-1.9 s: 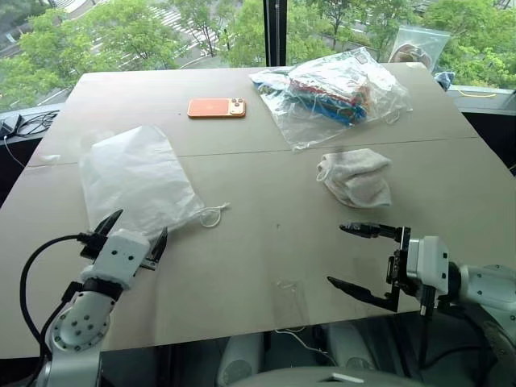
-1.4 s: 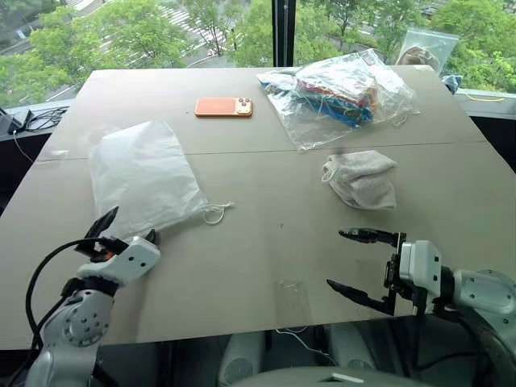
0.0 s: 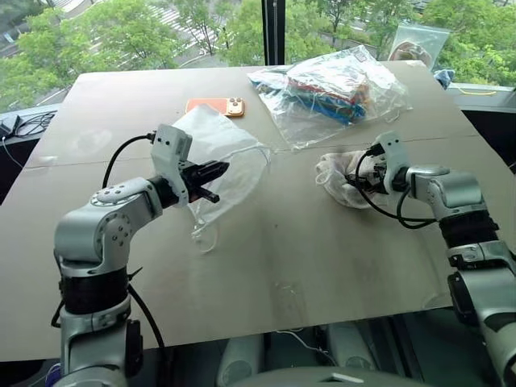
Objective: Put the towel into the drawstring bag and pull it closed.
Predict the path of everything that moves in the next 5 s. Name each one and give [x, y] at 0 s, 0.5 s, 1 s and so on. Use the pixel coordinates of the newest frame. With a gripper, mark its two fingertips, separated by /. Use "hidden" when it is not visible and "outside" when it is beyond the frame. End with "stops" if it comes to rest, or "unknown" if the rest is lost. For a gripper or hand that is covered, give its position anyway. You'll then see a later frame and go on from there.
white drawstring bag: [218, 159] [237, 153] [256, 149] [246, 134] [241, 118] [251, 107] [251, 127] [247, 135] [249, 133] [251, 129] [253, 127]
light grey towel: [353, 178] [323, 190] [290, 199] [296, 188] [303, 173] [321, 160] [318, 164] [309, 174] [309, 167] [311, 168] [313, 170]
left gripper: [225, 162]/[230, 164] [249, 155]/[253, 157] [275, 158]/[280, 161] [275, 167]/[279, 169] [292, 177]/[295, 179] [316, 167]/[318, 170] [326, 177]/[328, 180] [314, 179]/[316, 182] [314, 171]/[316, 174] [312, 160]/[314, 162] [310, 151]/[312, 153]
right gripper: [349, 173]/[344, 177] [317, 185]/[314, 188] [282, 193]/[279, 196] [287, 177]/[284, 180] [296, 164]/[294, 168] [315, 147]/[313, 150] [311, 156]/[308, 160] [302, 171]/[299, 174] [303, 166]/[301, 169] [305, 167]/[302, 170] [306, 169]/[303, 172]

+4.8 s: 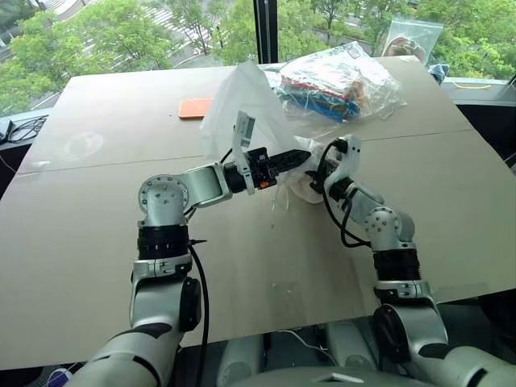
white drawstring bag: [252, 127] [255, 126] [258, 124] [256, 122] [257, 123] [255, 125] [250, 123] [257, 120] [260, 120] [247, 135] [233, 135]
light grey towel: [313, 170] [314, 170] [314, 170] [311, 173] [312, 174] [315, 171] [313, 171] [307, 174] [306, 176] [298, 182] [280, 184]
left gripper: [310, 152]/[311, 155] [312, 150]/[314, 152] [315, 148]/[317, 149] [314, 143]/[315, 144] [312, 148]/[313, 150] [309, 157]/[310, 159] [304, 145]/[305, 147] [288, 128]/[290, 130] [272, 109]/[273, 111] [268, 112]/[270, 114] [266, 132]/[268, 134]
right gripper: [306, 169]/[303, 173] [307, 169]/[304, 172] [308, 168]/[306, 172] [303, 168]/[300, 170] [304, 167]/[302, 170] [310, 165]/[307, 169] [306, 164]/[304, 167] [302, 163]/[300, 166] [302, 163]/[300, 166] [294, 169]/[292, 172] [277, 172]/[274, 175]

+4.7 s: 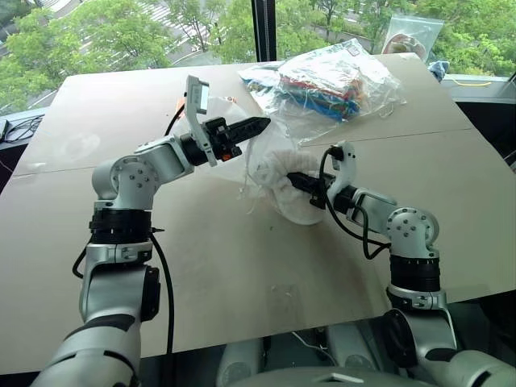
white drawstring bag: [238, 145] [230, 129] [214, 122] [258, 124] [285, 142] [275, 126] [250, 103] [264, 154] [265, 160] stops
light grey towel: [292, 185] [272, 183] [254, 185] [289, 180] [306, 194] [303, 177] [293, 156] [287, 180] [278, 180] [272, 179] [273, 179]
left gripper: [269, 119]/[271, 121] [264, 140]/[266, 143] [265, 152]/[267, 155] [281, 157]/[283, 159] [295, 167]/[297, 169] [303, 167]/[305, 170] [305, 156]/[307, 158] [289, 152]/[291, 155] [291, 160]/[293, 163] [284, 163]/[285, 165] [284, 165]/[285, 168]
right gripper: [289, 173]/[286, 176] [268, 171]/[266, 174] [244, 176]/[242, 179] [283, 166]/[280, 169] [301, 176]/[298, 179] [302, 161]/[300, 164] [295, 152]/[293, 155] [286, 186]/[283, 189] [283, 182]/[280, 185] [295, 174]/[277, 180] [324, 155]/[305, 166]

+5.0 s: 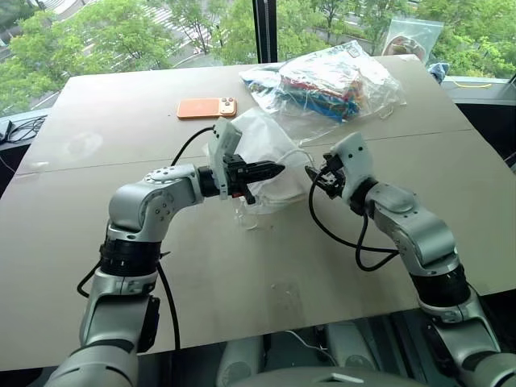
left gripper: [284, 165]/[285, 168] [285, 163]/[286, 165] [284, 155]/[285, 157] [253, 178]/[255, 181] [251, 188]/[253, 189] [254, 191]/[257, 192] [255, 190]/[258, 191] [257, 189]/[259, 192] [258, 192]/[260, 194] [257, 195]/[260, 198] [259, 196]/[262, 199]
right gripper: [324, 155]/[305, 166] [331, 152]/[314, 164] [331, 155]/[314, 163] [344, 152]/[320, 168] [327, 146]/[304, 165] [310, 165]/[298, 175] [316, 168]/[306, 176] [333, 150]/[323, 158] [321, 156]/[314, 166] [312, 164]/[307, 173] [313, 163]/[308, 169]

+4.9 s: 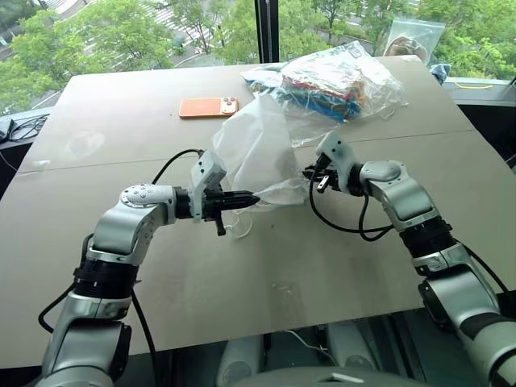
right gripper: [306, 167]/[302, 173] [342, 146]/[333, 153] [325, 160]/[310, 169] [321, 165]/[308, 176] [317, 170]/[307, 184] [313, 171]/[305, 185] [323, 170]/[319, 176] [321, 169]/[316, 172] [317, 161]/[312, 163] [325, 164]/[314, 172] [333, 164]/[317, 175]

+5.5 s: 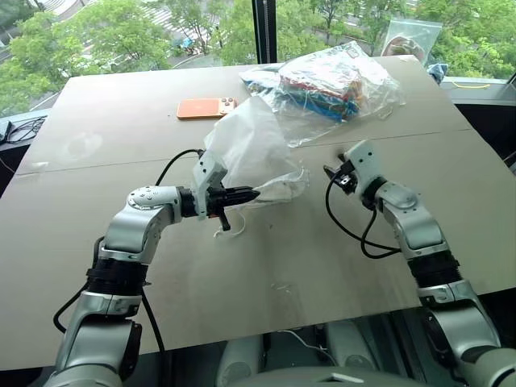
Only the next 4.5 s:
white drawstring bag: [253, 155] [254, 155] [254, 156] [255, 156] [256, 156] [258, 155] [256, 156] [277, 115] [287, 103] [297, 123]
light grey towel: [268, 176] [268, 176] [268, 176] [268, 176] [268, 176] [270, 174] [268, 175] [277, 119] [285, 133] [295, 131]
left gripper: [259, 191]/[260, 193] [259, 191]/[261, 193] [259, 191]/[261, 193] [260, 190]/[262, 192] [248, 160]/[258, 167] [218, 194]/[231, 204] [231, 201]/[237, 205] [186, 92]/[190, 95] [131, 53]/[135, 57] [177, 126]/[181, 129]
right gripper: [339, 154]/[323, 166] [320, 160]/[308, 175] [308, 165]/[300, 180] [312, 168]/[306, 173] [322, 162]/[317, 165] [324, 166]/[320, 169] [327, 167]/[323, 170] [375, 91]/[371, 94] [464, 19]/[460, 23] [431, 108]/[427, 112]

